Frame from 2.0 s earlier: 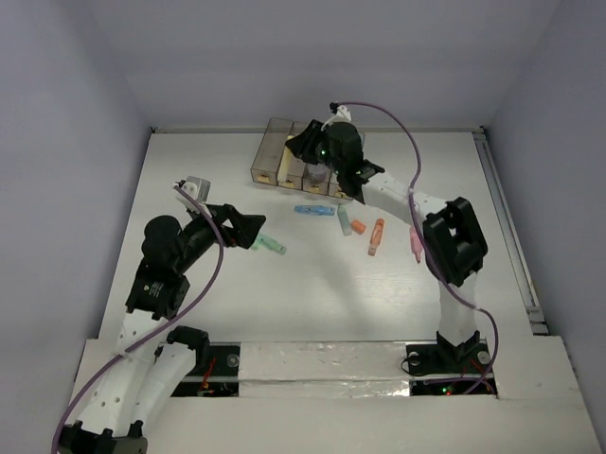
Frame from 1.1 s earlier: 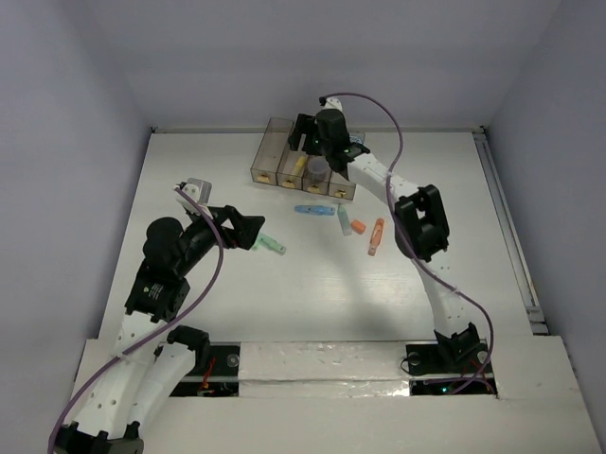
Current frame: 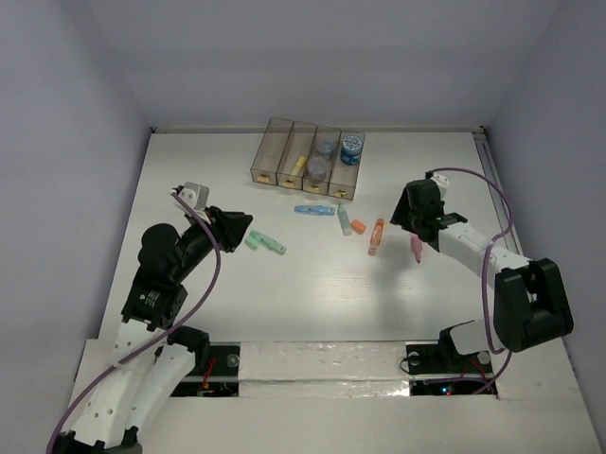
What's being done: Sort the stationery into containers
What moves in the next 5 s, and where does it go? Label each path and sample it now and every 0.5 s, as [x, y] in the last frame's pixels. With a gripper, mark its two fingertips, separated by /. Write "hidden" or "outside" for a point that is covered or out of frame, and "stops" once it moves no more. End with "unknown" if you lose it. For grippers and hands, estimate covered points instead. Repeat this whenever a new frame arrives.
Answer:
green highlighter: [344, 219] [344, 219] [344, 219] [344, 219] [345, 216] [310, 211] [265, 201] [258, 202] [252, 205] [245, 207] [236, 198]
robot's left gripper: [245, 213]/[251, 215] [248, 215]/[255, 217] [249, 215]/[256, 218] [248, 214]/[255, 217] [246, 214]/[253, 216] [254, 217]/[264, 221] [253, 217]/[265, 221] [252, 217]/[262, 220] [251, 220]/[255, 221] [251, 222]/[256, 223] [243, 213]/[247, 214]
robot's right gripper: [398, 216]/[417, 223] [390, 221]/[402, 224] [352, 218]/[363, 217] [341, 216]/[354, 214] [344, 218]/[350, 217] [298, 206]/[304, 205] [260, 199]/[266, 198] [243, 205]/[248, 204] [238, 209]/[242, 208] [246, 219]/[262, 215] [268, 232]/[268, 232]

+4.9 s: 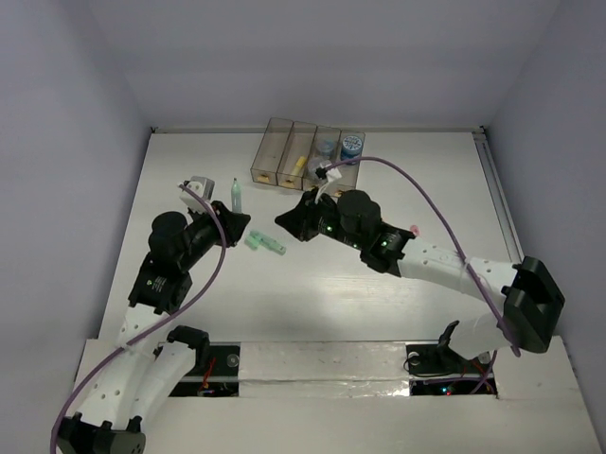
green highlighter cap: [251, 243] [251, 243] hidden hidden hidden hidden [260, 228] hidden [246, 164] [240, 169] [236, 174]
robot's right gripper: [274, 220]/[274, 220] [257, 264]/[268, 257] [248, 252]/[262, 244] [245, 244]/[258, 235] [248, 242]/[257, 234] [251, 240]/[256, 236] [263, 216]/[269, 213] [264, 152]/[270, 151] [239, 152]/[245, 152] [232, 159]/[238, 158] [231, 157]/[236, 156]

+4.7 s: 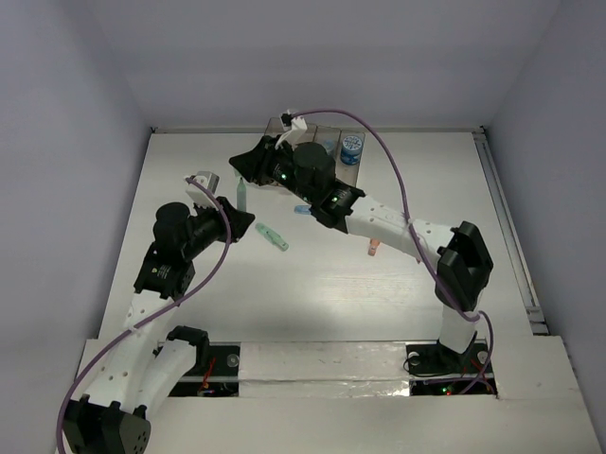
green highlighter: [241, 199] [238, 200] [234, 200] [235, 206] [237, 211] [239, 219] [243, 232] [242, 232] [254, 215] [277, 179] [296, 159]
green highlighter cap: [237, 171] [234, 177] [232, 183] [233, 189] [235, 196] [238, 204] [244, 218] [242, 218] [253, 201] [277, 166] [299, 147]
robot's left gripper: [248, 213]/[253, 214] [245, 212]/[249, 212] [241, 215]/[245, 216] [239, 216]/[244, 216] [243, 224]/[247, 225] [246, 237]/[250, 237] [248, 248]/[252, 249] [246, 252]/[250, 252] [238, 215]/[255, 219] [237, 208]/[259, 215] [238, 209]/[261, 215]
robot's right gripper: [232, 157]/[237, 156] [228, 164]/[234, 163] [225, 173]/[231, 172] [222, 176]/[227, 175] [229, 187]/[233, 186] [232, 202]/[237, 200] [240, 215]/[244, 214] [233, 219]/[237, 218] [243, 213]/[247, 214] [281, 151]/[285, 153] [299, 133]/[304, 136]

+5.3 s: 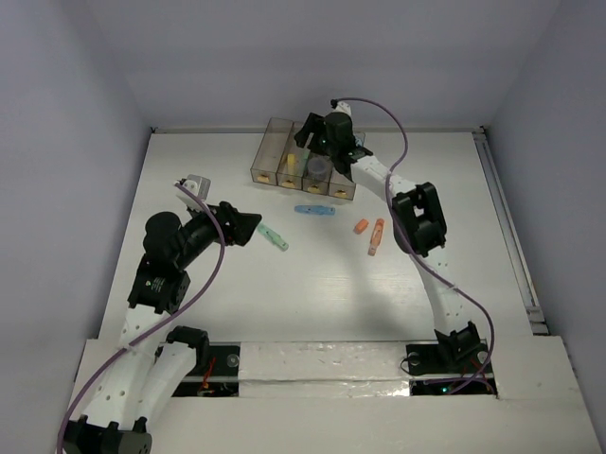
orange highlighter: hidden [223, 230] [223, 230] [223, 230] hidden [230, 234] [246, 203] [242, 203] [234, 199] [226, 203] [235, 210]
robot's left gripper: [238, 209]/[260, 215] [240, 208]/[242, 208] [232, 205]/[234, 205] [230, 206]/[232, 206] [222, 203]/[224, 203] [210, 203]/[216, 202] [214, 201]/[227, 200] [227, 203]/[241, 202] [229, 204]/[241, 203] [234, 203]/[238, 202] [246, 205]/[249, 206]
robot's right gripper: [295, 137]/[313, 141] [269, 182]/[274, 180] [262, 238]/[279, 226] [236, 232]/[252, 217] [221, 243]/[227, 235] [236, 239]/[240, 236] [248, 213]/[253, 211] [245, 213]/[249, 211] [236, 214]/[241, 211] [229, 220]/[234, 217] [289, 205]/[304, 199]

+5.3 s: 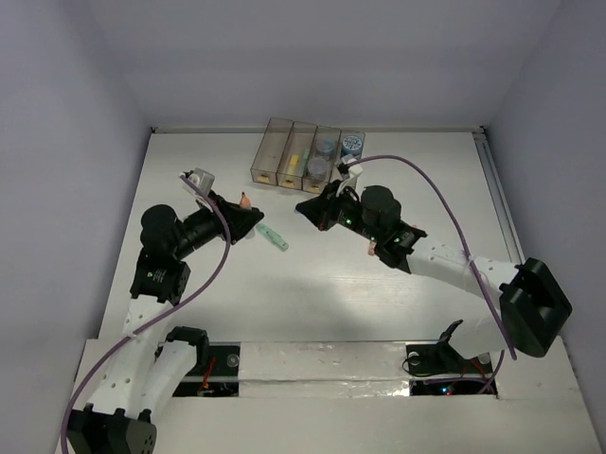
orange highlighter: [247, 216] [254, 219] [256, 221] [257, 223] [258, 225] [260, 218] [264, 209] [258, 206] [252, 204] [251, 203] [250, 209]
robot's left gripper: [259, 210]/[262, 212] [267, 214]/[270, 216] [270, 216]/[273, 219] [271, 217]/[273, 220] [272, 219]/[275, 222] [271, 217]/[277, 225] [273, 219]/[275, 222] [265, 214]/[268, 217] [258, 214]/[261, 215] stops
robot's right gripper: [295, 206]/[296, 206] [273, 213]/[276, 202] [255, 217]/[256, 207] [254, 212]/[253, 207] [253, 211]/[252, 210] [255, 208]/[254, 206] [265, 194]/[264, 193] [281, 196]/[284, 189] [342, 203]/[345, 204] [349, 223]/[369, 225] [407, 183]/[437, 195]

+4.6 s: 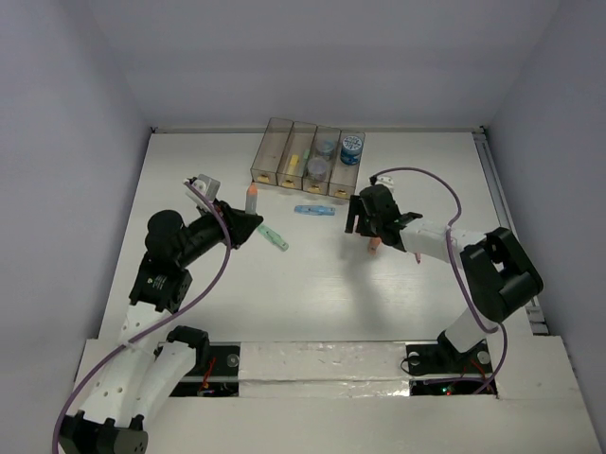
orange highlighter: [251, 203] [250, 210] [254, 210] [262, 205] stops
orange highlighter cap: hidden [361, 226] [361, 226] hidden [358, 226] [355, 228] stops
robot's left gripper: [258, 214]/[261, 216] [259, 217]/[262, 220] [259, 217]/[263, 221] [271, 215]/[274, 218] stops
robot's right gripper: [349, 223]/[372, 226] [415, 182]/[445, 195] [397, 199]/[425, 207] [366, 217]/[389, 220] [343, 233]/[366, 235] [339, 220]/[362, 221] [319, 231]/[339, 226] [323, 220]/[347, 215] [337, 231]/[361, 230] [344, 229]/[357, 228] [345, 223]/[351, 223]

